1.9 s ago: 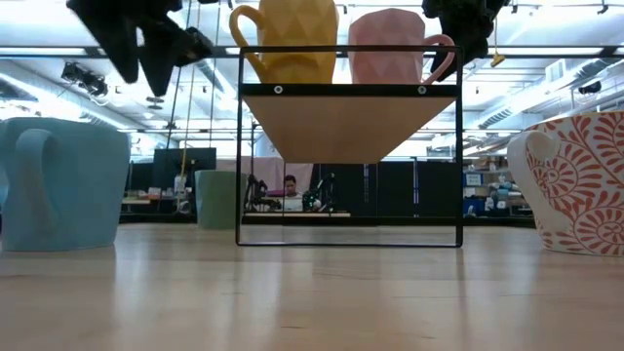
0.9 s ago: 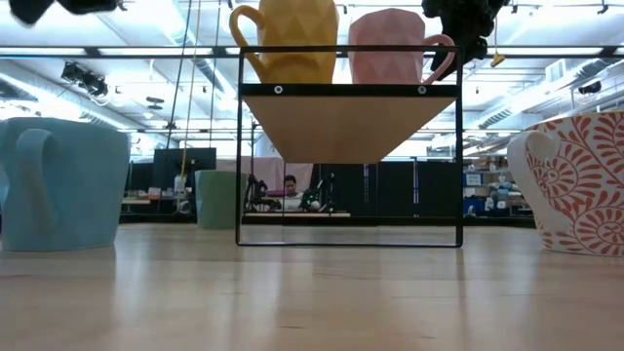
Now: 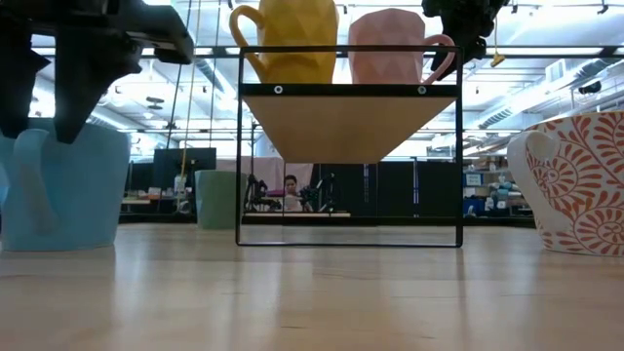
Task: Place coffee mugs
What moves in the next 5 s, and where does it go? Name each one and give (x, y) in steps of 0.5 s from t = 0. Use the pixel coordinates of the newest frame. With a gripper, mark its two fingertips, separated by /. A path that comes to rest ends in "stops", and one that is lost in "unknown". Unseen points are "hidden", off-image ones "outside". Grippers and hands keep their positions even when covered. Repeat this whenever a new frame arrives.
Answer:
light blue mug: (61, 183) (53, 185) (53, 185) (53, 185) (59, 181) (93, 156) (155, 106) (218, 57) hidden hidden hidden
robot's left gripper: (12, 133)/(62, 137) outside/(21, 136) outside/(12, 136) outside/(10, 166) outside outside (101, 53)/(107, 52) (173, 47)/(177, 45) (235, 37)/(239, 34) (252, 54)/(255, 51) (257, 63)/(259, 60)

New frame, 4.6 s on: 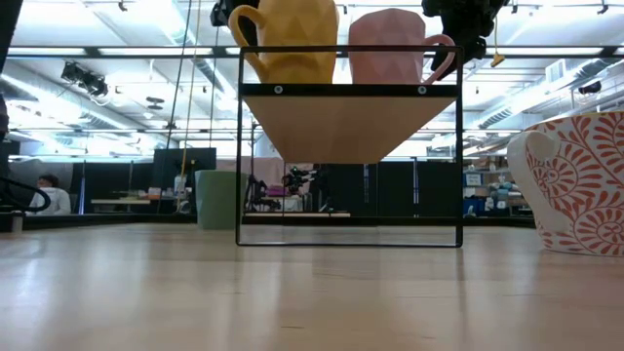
robot's left gripper: (254, 55)/(256, 53) (255, 66)/(258, 63) (257, 68)/(260, 65) (268, 65)/(271, 62) (267, 67)/(273, 60) (265, 52)/(269, 44) (244, 57)/(246, 52) (214, 129)/(220, 129) (194, 160)/(205, 161) (195, 174)/(207, 173) (196, 177)/(208, 176)
robot's right gripper: (435, 71)/(437, 80) (435, 71)/(437, 80) (435, 71)/(437, 80) (435, 71)/(437, 80) (435, 71)/(437, 80) (435, 71)/(438, 80) (437, 69)/(440, 78) (443, 59)/(442, 70) stops

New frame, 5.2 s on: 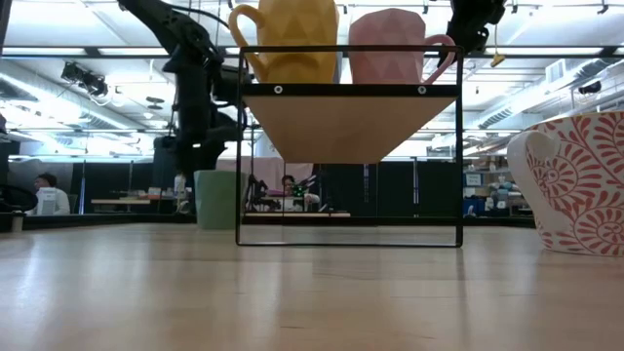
green faceted mug: (220, 199) (185, 185) (150, 171) (74, 93) (65, 59) (108, 30) (160, 9) (225, 3) (251, 2) (257, 2) (259, 1)
robot's left gripper: (194, 185)/(206, 185) (191, 188)/(194, 188) (151, 157)/(152, 157) (92, 104)/(89, 102) (92, 49)/(86, 42) (139, 22)/(134, 14) (158, 1)/outside outside outside stops
robot's right gripper: (443, 58)/(442, 69) (443, 57)/(442, 69) (454, 33)/(448, 49) outside outside outside outside outside outside outside outside

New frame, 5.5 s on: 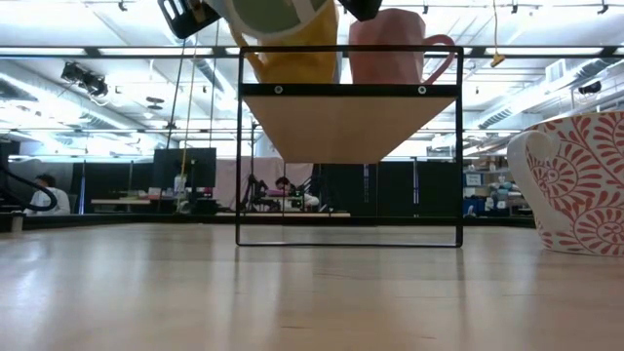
light blue mug: (302, 62) (302, 62) (302, 62) (302, 62) (302, 62) (301, 62) (298, 62) (291, 62) stops
green faceted mug: (267, 0) hidden hidden hidden (393, 18) (386, 34) (378, 55) (375, 64) (374, 68) stops
robot's right gripper: outside outside outside outside outside (416, 27)/(416, 31) (403, 59)/(404, 63) (399, 65)/(400, 69) stops

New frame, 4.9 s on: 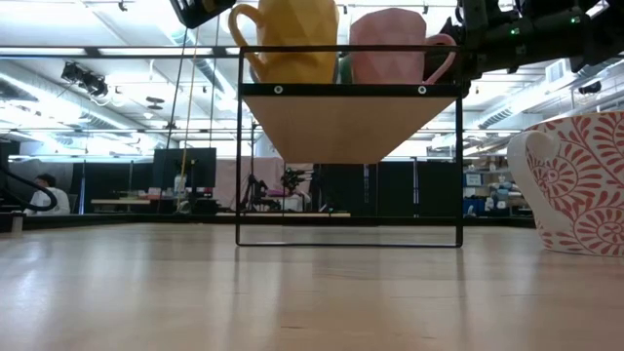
robot's right gripper: (400, 62)/(401, 71) (410, 36)/(411, 49) outside/(414, 12) outside outside (578, 54)/(571, 76) (581, 104)/(571, 118) (586, 133)/(575, 141) (578, 141)/(567, 148) (581, 162)/(573, 164) (580, 156)/(578, 157)

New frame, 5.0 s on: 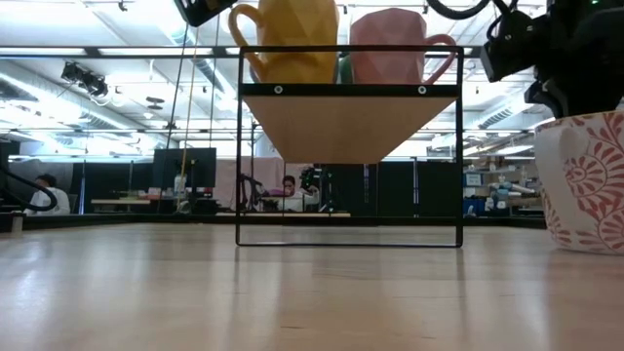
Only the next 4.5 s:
white mug with red floral pattern: (595, 181) (583, 54) (438, 0) (361, 4) (344, 33) (337, 77) (337, 81) (337, 84) hidden hidden
robot's left gripper: outside outside (131, 3)/outside (159, 39)/(140, 24) (167, 38)/(148, 22) (168, 37)/(149, 21) stops
robot's right gripper: (580, 156)/(578, 157) (576, 54)/(574, 58) outside outside (337, 38)/(338, 40) (334, 68)/(334, 69) (337, 80)/(338, 82) (336, 85)/(336, 87) (332, 85)/(333, 86) (330, 95)/(331, 97)

